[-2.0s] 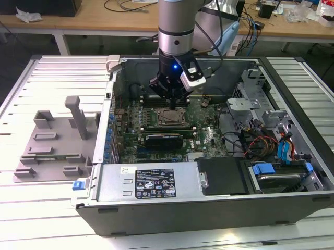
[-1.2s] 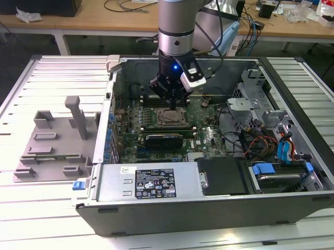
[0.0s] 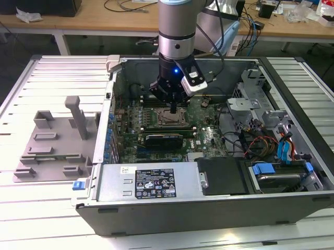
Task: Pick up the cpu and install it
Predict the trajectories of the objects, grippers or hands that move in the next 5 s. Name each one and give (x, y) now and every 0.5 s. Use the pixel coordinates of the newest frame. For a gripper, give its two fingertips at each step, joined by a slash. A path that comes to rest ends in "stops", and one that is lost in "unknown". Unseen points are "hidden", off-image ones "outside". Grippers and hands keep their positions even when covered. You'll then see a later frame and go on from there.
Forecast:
gripper: (174, 113)/(173, 113) (174, 115)/(174, 115) (174, 116)/(174, 116) (174, 116)/(174, 116) (174, 118)/(174, 118) (172, 120)/(171, 120) (166, 122)/(166, 122) (162, 125)/(162, 125) stops

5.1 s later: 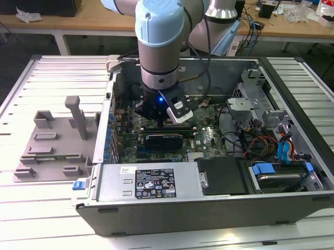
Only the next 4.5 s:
gripper: (161, 126)/(161, 126) (161, 127)/(161, 127) (161, 126)/(161, 126) (159, 125)/(158, 125) (157, 125)/(157, 125) (156, 126)/(156, 126) (156, 126)/(156, 126) (156, 118)/(156, 118) (159, 115)/(159, 115) (173, 115)/(173, 115)

